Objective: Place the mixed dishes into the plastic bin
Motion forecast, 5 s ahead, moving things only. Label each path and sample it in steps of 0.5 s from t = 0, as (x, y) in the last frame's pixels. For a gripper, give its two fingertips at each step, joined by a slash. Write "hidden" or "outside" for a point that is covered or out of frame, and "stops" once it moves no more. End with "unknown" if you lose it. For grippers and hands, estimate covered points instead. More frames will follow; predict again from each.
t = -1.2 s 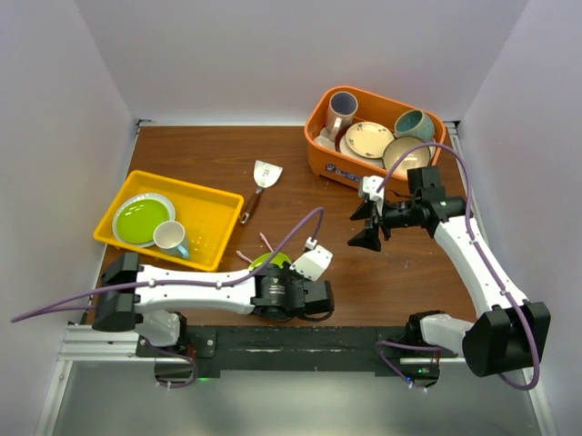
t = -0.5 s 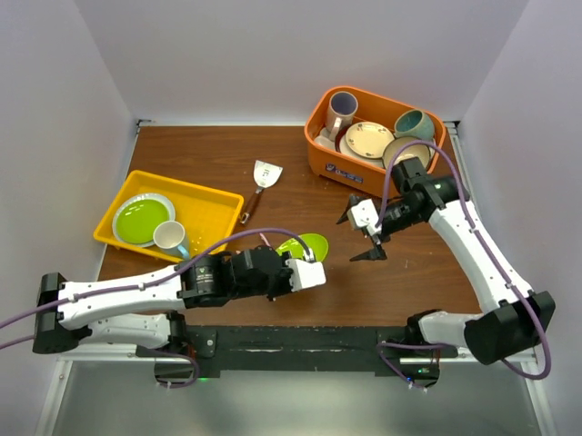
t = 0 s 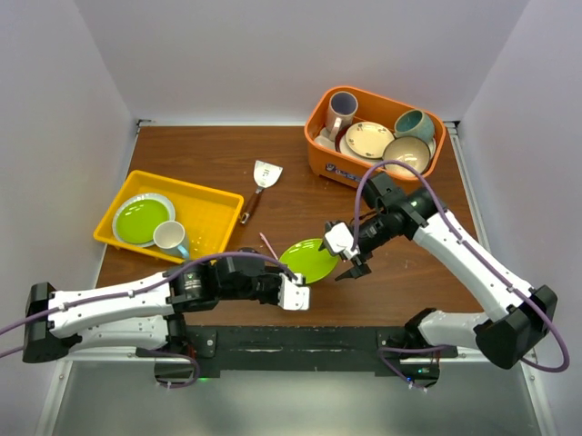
small lime green plate: (309, 261) (307, 260) (306, 259) (315, 193) (348, 135) (357, 123) (367, 129) (371, 134) (370, 136) stops
robot's left gripper: (300, 283)/(300, 283) (298, 280)/(298, 280) (294, 264)/(295, 277) (265, 226)/(285, 259) (259, 232)/(280, 262) (256, 234)/(277, 264) (256, 234)/(277, 264) (255, 235)/(276, 264) (255, 235)/(276, 264) (252, 233)/(275, 262) (242, 226)/(269, 251)
robot's right gripper: (335, 279)/(319, 251) (326, 276)/(320, 266) (322, 266)/(322, 266) (326, 204)/(326, 204) (338, 145)/(338, 145) (350, 122)/(351, 122) (354, 130)/(354, 129) (358, 133)/(360, 131) (355, 138)/(365, 133) (354, 130)/(370, 120) (349, 133)/(368, 119)

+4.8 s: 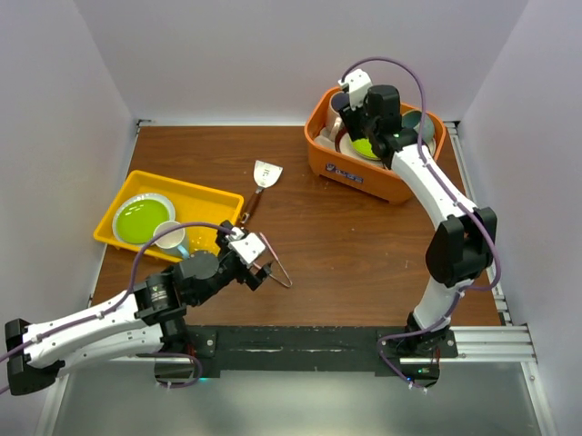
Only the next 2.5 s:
robot's left gripper: (248, 231)/(273, 259) (227, 207)/(257, 224) (198, 166)/(231, 172) (177, 160)/(214, 165) (175, 163)/(212, 168) (173, 165)/(209, 172)
robot's right gripper: (353, 124)/(371, 113) (360, 139)/(383, 117) (377, 160)/(408, 137) (393, 146)/(430, 136) (406, 142)/(446, 136) (419, 143)/(462, 138)

